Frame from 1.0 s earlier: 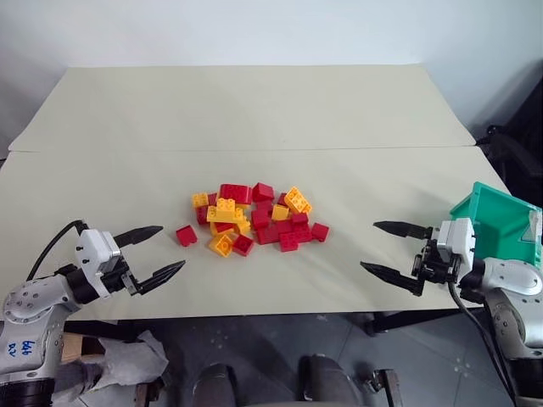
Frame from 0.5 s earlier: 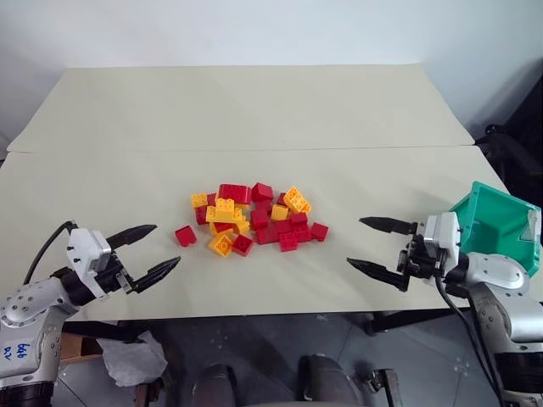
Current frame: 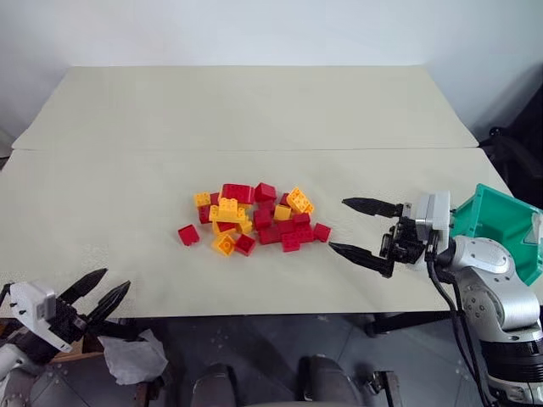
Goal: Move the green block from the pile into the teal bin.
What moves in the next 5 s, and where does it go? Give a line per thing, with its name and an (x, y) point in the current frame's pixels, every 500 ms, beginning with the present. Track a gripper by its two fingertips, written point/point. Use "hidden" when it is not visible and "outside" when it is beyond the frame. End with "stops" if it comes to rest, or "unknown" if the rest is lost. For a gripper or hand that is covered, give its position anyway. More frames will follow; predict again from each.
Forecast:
green block: hidden hidden (243, 204) (246, 204) (247, 204) (247, 204) (247, 204) (247, 204) (247, 199) (270, 185) (352, 228)
long rounded red block: (238, 193) (245, 192) (247, 174) (258, 146) (263, 135) (261, 135) (260, 135) (262, 134) (263, 134) stops
long yellow block: (227, 215) (234, 213) (241, 187) (254, 170) (259, 162) (259, 162) (258, 163) (259, 163) (260, 163) stops
yellow six-stud block: (228, 206) (235, 205) (226, 187) (180, 185) (162, 185) (163, 185) (168, 186) hidden hidden (169, 185) (170, 184)
yellow square block: (223, 244) (229, 243) (229, 244) (237, 256) (241, 261) (240, 262) (239, 262) (240, 262) (241, 262) stops
red square block: (245, 245) (250, 244) (250, 244) (255, 246) (257, 247) (257, 247) (256, 247) (256, 249) (257, 250) stops
yellow rounded block: (223, 227) (229, 226) (229, 223) (235, 231) (237, 234) (237, 235) (237, 235) (241, 235) (244, 235) (245, 235) hidden
small yellow block: (244, 226) (250, 225) (249, 222) (252, 222) (253, 222) (253, 222) (252, 222) (259, 222) (263, 219) (261, 215) (261, 222)
small red block: (227, 225) (232, 223) hidden (227, 178) (227, 178) (226, 178) (226, 178) hidden hidden (230, 177) (232, 177)
left gripper: (108, 269)/(131, 282) (201, 255)/(202, 258) (250, 197)/(250, 199) (237, 215)/(237, 217) (224, 216)/(227, 225) (206, 200)/(216, 222) (210, 178)/(220, 214) (241, 188)/(243, 217) (260, 189)/(259, 211) (284, 176)/(285, 200) (371, 216)/(367, 243)
right gripper: (342, 201)/(328, 243) (351, 215)/(339, 256) (363, 218)/(345, 257) (364, 218)/(344, 256) (363, 218)/(343, 257) (359, 220)/(343, 258) (356, 222)/(341, 261) (361, 225)/(343, 263) (368, 226)/(346, 264) (379, 231)/(355, 267) (412, 244)/(380, 277)

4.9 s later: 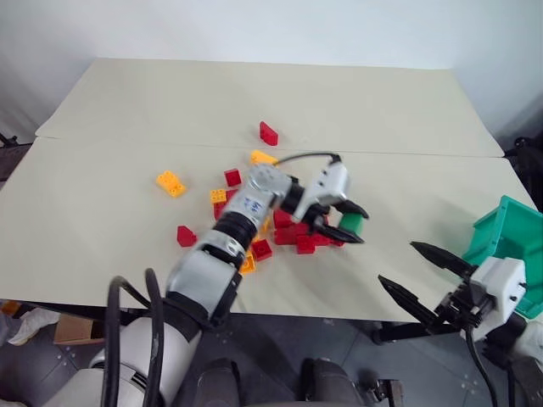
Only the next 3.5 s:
green block: (350, 224) (359, 243) (361, 247) (361, 247) (381, 237) hidden (501, 246) (489, 252)
long rounded red block: (268, 133) (264, 135) (261, 135) (263, 135) (264, 135) (260, 135) stops
long yellow block: (265, 161) (260, 163) (257, 163) (258, 163) (260, 163) (256, 163) stops
left gripper: (369, 217)/(365, 242) (377, 214)/(375, 250) (277, 186)/(278, 225) (221, 219)/(227, 258) (229, 227)/(238, 268) (270, 218)/(282, 258) (280, 211)/(293, 251) (248, 217)/(261, 257)
right gripper: (410, 242)/(378, 276) (423, 251)/(385, 281) (426, 255)/(397, 288) (383, 239)/(364, 269) (381, 225)/(366, 247) outside (530, 222)/(507, 222) (500, 190)/(466, 215)

